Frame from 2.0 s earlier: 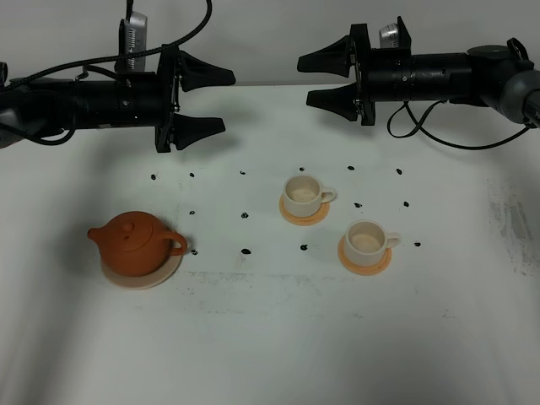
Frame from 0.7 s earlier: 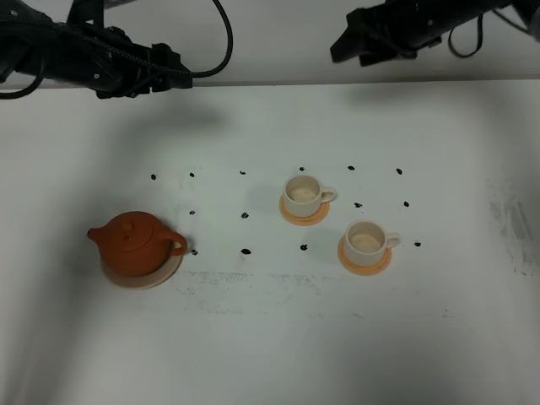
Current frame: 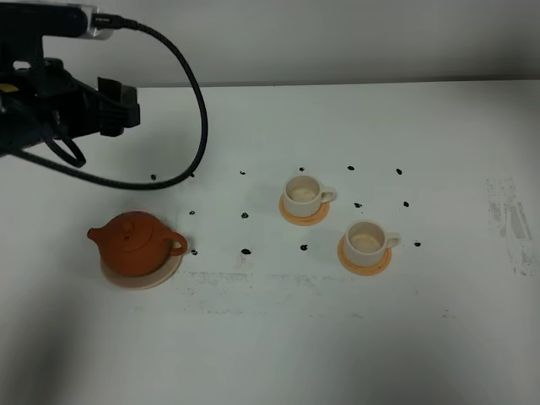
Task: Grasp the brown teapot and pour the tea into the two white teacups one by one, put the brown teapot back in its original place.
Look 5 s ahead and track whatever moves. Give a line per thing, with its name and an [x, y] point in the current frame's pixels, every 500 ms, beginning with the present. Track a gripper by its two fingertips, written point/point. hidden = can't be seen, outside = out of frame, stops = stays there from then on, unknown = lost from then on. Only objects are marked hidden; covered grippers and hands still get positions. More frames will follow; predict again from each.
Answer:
left gripper: [133, 94]/[139, 116] [157, 123]/[166, 144] [182, 152]/[192, 173] [201, 176]/[214, 196] [204, 177]/[216, 198] [208, 178]/[218, 201] [211, 182]/[221, 206] [216, 202]/[228, 227] [204, 217]/[222, 244] [184, 235]/[201, 259] [176, 241]/[187, 257]

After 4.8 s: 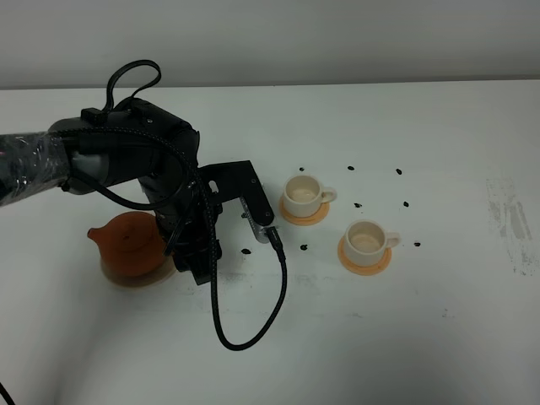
brown teapot: [135, 244] [136, 245] [137, 247] [138, 252] [139, 256] hidden hidden hidden hidden hidden [139, 260]
left gripper: [178, 237]/[192, 257] [173, 244]/[182, 257] [165, 257]/[173, 269] [158, 268]/[167, 279] [156, 272]/[167, 284] [183, 283]/[201, 306] [184, 277]/[207, 301] [168, 272]/[193, 292] [155, 275]/[178, 290] [141, 280]/[161, 292] [125, 287]/[144, 296]

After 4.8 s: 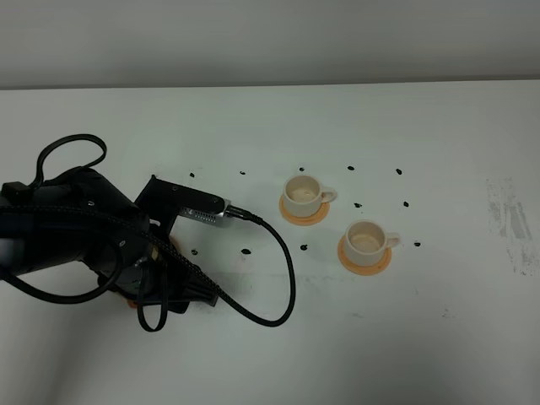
left gripper: [127, 287]/[146, 295] [120, 288]/[139, 298] [114, 289]/[131, 300] [104, 280]/[137, 297] [77, 275]/[112, 285] [99, 283]/[132, 292] [103, 288]/[135, 296] [104, 288]/[133, 297] [107, 289]/[129, 297] [110, 290]/[126, 297] [113, 290]/[124, 296]

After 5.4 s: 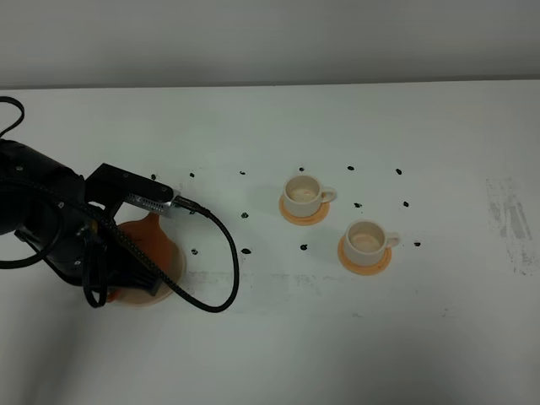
brown teapot: [139, 254] [146, 233] [183, 178] [216, 162] [236, 159] [247, 158] [251, 158] [253, 157] [254, 156] [255, 153] [256, 150]
left gripper: [110, 283]/[121, 289] [114, 259]/[125, 267] [152, 197]/[162, 206] [186, 177]/[194, 186] [206, 172]/[213, 182] [215, 166]/[219, 176] [218, 161]/[222, 172] [220, 156]/[222, 167] [221, 151]/[223, 162] [223, 145]/[223, 157] [224, 139]/[223, 151]

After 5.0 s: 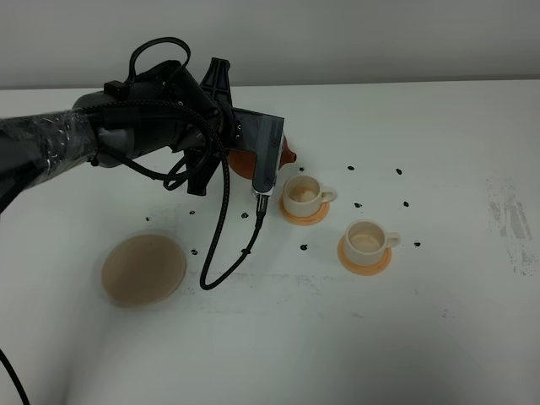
brown teapot: [256, 150] [265, 153] [264, 151] [263, 152] [262, 153] [265, 149] [266, 146] [269, 144] [272, 146] [272, 144] [272, 150]
left gripper: [224, 139]/[223, 151] [237, 139]/[233, 150] [237, 136]/[232, 147] [239, 135]/[232, 145] [240, 134]/[232, 144] [243, 129]/[235, 138] [245, 126]/[237, 135] [249, 124]/[240, 133] [254, 126]/[244, 133] [254, 124]/[245, 132] [254, 129]/[245, 137]

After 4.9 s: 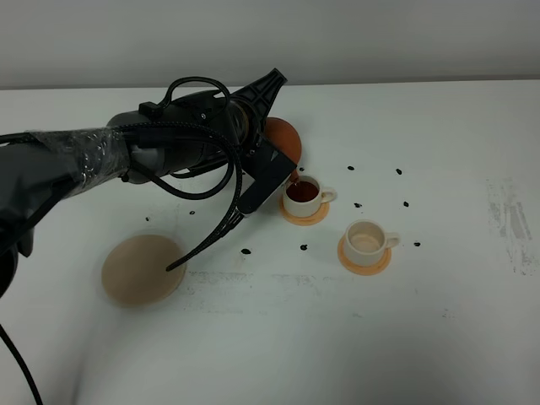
brown teapot: [272, 149] [273, 151] [259, 147] [243, 152] [229, 162] [229, 190] [219, 199] [266, 205] [344, 262] [346, 242] [329, 183]
left gripper: [255, 128]/[246, 136] [250, 133]/[243, 142] [232, 133]/[227, 144] [213, 154]/[215, 163] [197, 181]/[207, 189] [197, 211]/[207, 217] [187, 219]/[197, 225] [228, 221]/[237, 230] [302, 272]/[310, 284] [303, 251]/[310, 263] [287, 187]/[291, 200]

